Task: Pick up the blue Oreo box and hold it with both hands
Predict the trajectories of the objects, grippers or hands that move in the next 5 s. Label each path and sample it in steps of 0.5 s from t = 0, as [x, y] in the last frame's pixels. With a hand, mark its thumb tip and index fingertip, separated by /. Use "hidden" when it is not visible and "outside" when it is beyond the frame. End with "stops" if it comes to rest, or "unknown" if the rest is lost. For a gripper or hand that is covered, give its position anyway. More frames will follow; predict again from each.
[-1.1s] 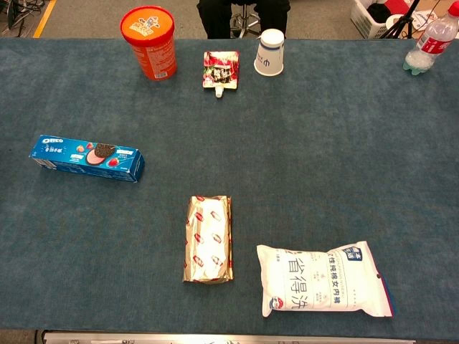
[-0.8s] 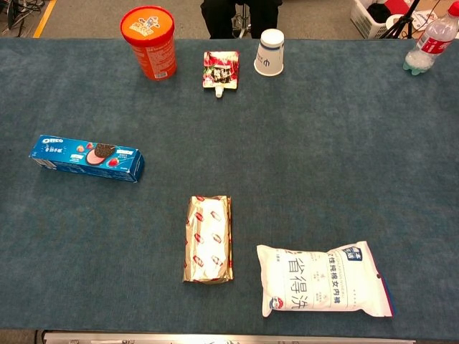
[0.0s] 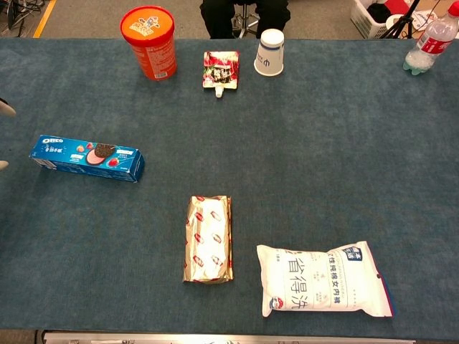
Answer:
blue Oreo box: [87, 158] [87, 158] [87, 158] [87, 158] [86, 161] [85, 154] [97, 142] [120, 133] [133, 123] [145, 107] [154, 103]
left robot hand: [7, 164]/[15, 114] [48, 174]/[65, 122] [61, 172]/[78, 124] [63, 173]/[78, 135] [65, 173]/[73, 143] [66, 168]/[71, 139] [77, 156]/[79, 127] [100, 148]/[103, 118] [113, 137]/[116, 107] [124, 122]/[126, 90] [134, 117]/[136, 86]
right robot hand: outside outside outside outside outside outside outside [393, 133]/[392, 66] [340, 132]/[335, 65] [299, 126]/[291, 55] [268, 126]/[263, 55]

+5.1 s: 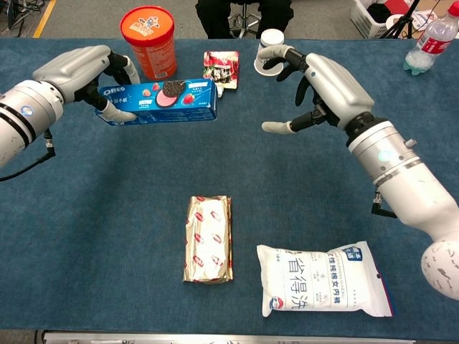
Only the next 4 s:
blue Oreo box: [156, 102] [162, 97] [168, 101] [177, 104] [181, 105] [184, 107] [184, 107] [186, 106] [189, 105]
left robot hand: [136, 117]/[138, 85] [141, 113]/[142, 81] [147, 117]/[149, 84] [155, 120]/[157, 88] [159, 122]/[161, 89] [160, 124]/[164, 90] [161, 126]/[164, 92] [158, 128]/[164, 91] [153, 128]/[164, 88]
right robot hand: [263, 126]/[258, 55] [244, 129]/[242, 60] [231, 128]/[229, 60] [217, 129]/[216, 62] [211, 130]/[215, 74] [210, 128]/[217, 81] [210, 126]/[219, 81] [212, 125]/[221, 79] [213, 124]/[223, 78]

